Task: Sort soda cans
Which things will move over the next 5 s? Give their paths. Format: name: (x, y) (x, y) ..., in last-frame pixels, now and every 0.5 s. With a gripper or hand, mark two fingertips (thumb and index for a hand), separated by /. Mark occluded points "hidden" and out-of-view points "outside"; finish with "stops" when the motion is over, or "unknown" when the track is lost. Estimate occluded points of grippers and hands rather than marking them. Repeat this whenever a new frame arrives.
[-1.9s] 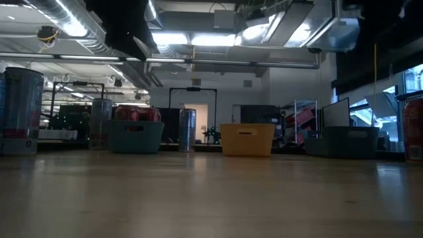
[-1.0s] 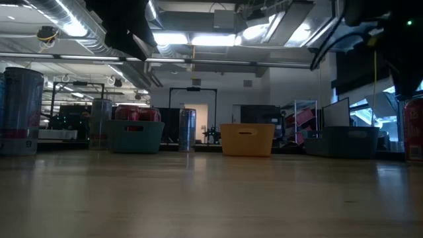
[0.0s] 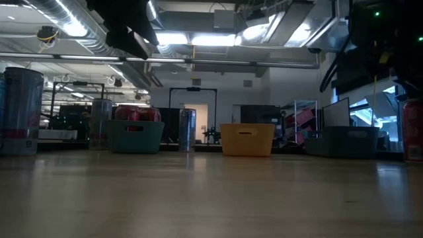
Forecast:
red soda can: (418, 130) (383, 124) (303, 106) (279, 97) (256, 88) (233, 79) (227, 79) (218, 77) (213, 77) (205, 78) (179, 84)
robot's left gripper: (148, 59)/(158, 45) (149, 58)/(158, 45) (162, 66)/(173, 51) (178, 88)/(188, 78) (195, 81)/(201, 73) (194, 82)/(197, 77) (192, 64)/(195, 58) (186, 87)/(189, 82) (185, 94)/(188, 90) (155, 71)/(158, 66) (148, 53)/(152, 49)
robot's right gripper: outside/(419, 109) (384, 103)/(379, 104) (311, 86)/(309, 93) (264, 77)/(263, 87) (248, 61)/(247, 74) (248, 60)/(247, 73) (239, 54)/(237, 68) (233, 53)/(232, 67) (216, 45)/(217, 60) (214, 50)/(220, 57) (181, 60)/(191, 64)

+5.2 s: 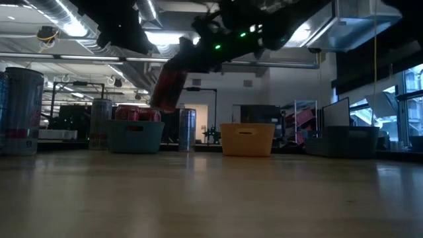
red soda can: (169, 87) (153, 101) (155, 111) (156, 120) (157, 126) stops
robot's left gripper: (149, 53)/(153, 50) (148, 54)/(152, 50) (148, 54)/(152, 51) (148, 54)/(153, 51) (148, 54)/(152, 51) (148, 55)/(152, 51) (149, 54)/(153, 50) (147, 51)/(157, 43) (156, 20)/(167, 7) (170, 51)/(184, 46) (145, 30)/(156, 21)
robot's right gripper: (169, 68)/(181, 71) (156, 77)/(168, 79) (156, 92)/(168, 94) (155, 107)/(168, 108) (152, 102)/(168, 103) (170, 68)/(183, 70) (235, 43)/(238, 49) (276, 50)/(269, 57) (277, 54)/(271, 59) (277, 56)/(272, 60) (251, 47)/(255, 55)

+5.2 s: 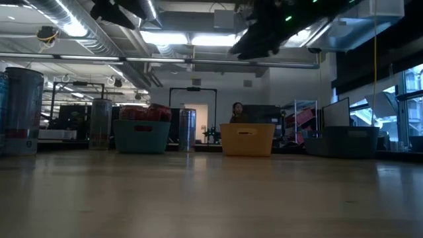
slim silver can: (187, 130) (187, 130) (187, 130) (187, 130) (187, 130) (188, 130) (203, 113) (227, 86) (243, 100) (249, 117) (253, 126)
human hand: outside outside outside (264, 0)/(221, 20) (245, 0)/(205, 35) (257, 0)/(215, 17) outside outside outside outside outside
robot's right gripper: (230, 55)/(238, 60) (200, 86)/(210, 88) (189, 100)/(198, 102) (185, 109)/(193, 109) (183, 112)/(192, 113) (184, 111)/(190, 112) (194, 87)/(200, 88) (220, 61)/(225, 64) (237, 78)/(242, 81) (243, 94)/(248, 96) (247, 103)/(254, 104)

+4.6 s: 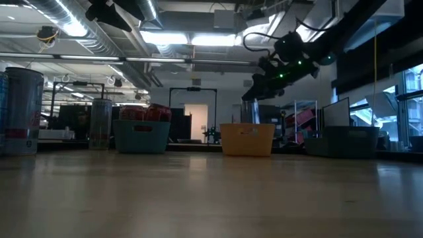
slim silver can: (251, 120) (254, 127) (251, 131) stops
robot's left gripper: (133, 31)/(144, 21) (135, 34)/(147, 25) (138, 39)/(150, 31) (138, 39)/(150, 31) (138, 39)/(150, 31) (138, 38)/(150, 31) (138, 39)/(150, 31) (138, 39)/(149, 31) (138, 41)/(149, 34) (136, 52)/(147, 47) (136, 52)/(147, 47)
robot's right gripper: (244, 98)/(251, 99) (248, 104)/(255, 105) (246, 113)/(253, 114) (246, 115)/(255, 117) (250, 95)/(261, 97) (278, 68)/(284, 72) (345, 67)/(339, 77) (414, 68)/(399, 79) outside/(411, 77) outside outside

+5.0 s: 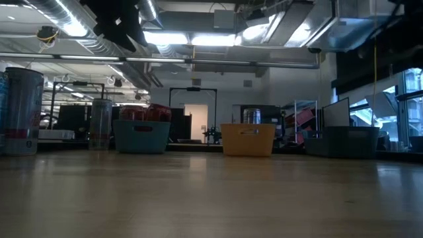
slim blue and silver can: hidden hidden hidden (393, 99) (329, 79) (296, 69) (273, 63) (250, 56) (251, 58) (252, 60) (247, 73)
robot's left gripper: (136, 52)/(147, 47) (136, 52)/(147, 47) (137, 51)/(147, 47) (136, 52)/(147, 47) (152, 38)/(161, 28) (172, 41)/(178, 28) (206, 58)/(212, 48) (217, 78)/(225, 72) (218, 54)/(222, 49) (222, 72)/(222, 72) (230, 73)/(230, 73)
robot's right gripper: outside outside outside (421, 68)/(404, 75) (343, 51)/(335, 57) (296, 53)/(293, 56) (277, 44)/(276, 50) (270, 35)/(270, 42) (271, 36)/(270, 43) (265, 27)/(265, 36) (249, 41)/(251, 46)

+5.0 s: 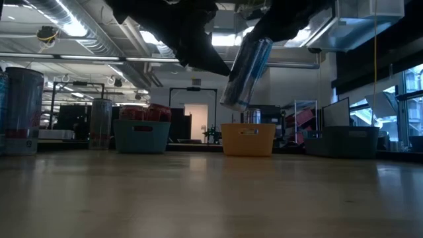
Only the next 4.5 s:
slim blue and silver can: (247, 73) (247, 71) (256, 83) (256, 100) (255, 116) (255, 129) stops
robot's left gripper: (230, 73)/(230, 73) (224, 82)/(224, 82) (210, 78)/(210, 78) (209, 78)/(209, 78) (209, 78)/(209, 78) (209, 78)/(209, 78) (209, 78)/(209, 78) (210, 77)/(210, 77) (199, 61)/(202, 57) (129, 41)/(135, 30)
robot's right gripper: (249, 41)/(251, 46) (244, 40)/(248, 44) (250, 59)/(256, 58) (251, 81)/(258, 81) (248, 103)/(256, 102) (247, 109)/(256, 108) (246, 105)/(257, 103) (254, 73)/(264, 76) (254, 63)/(262, 65) (258, 68)/(265, 69)

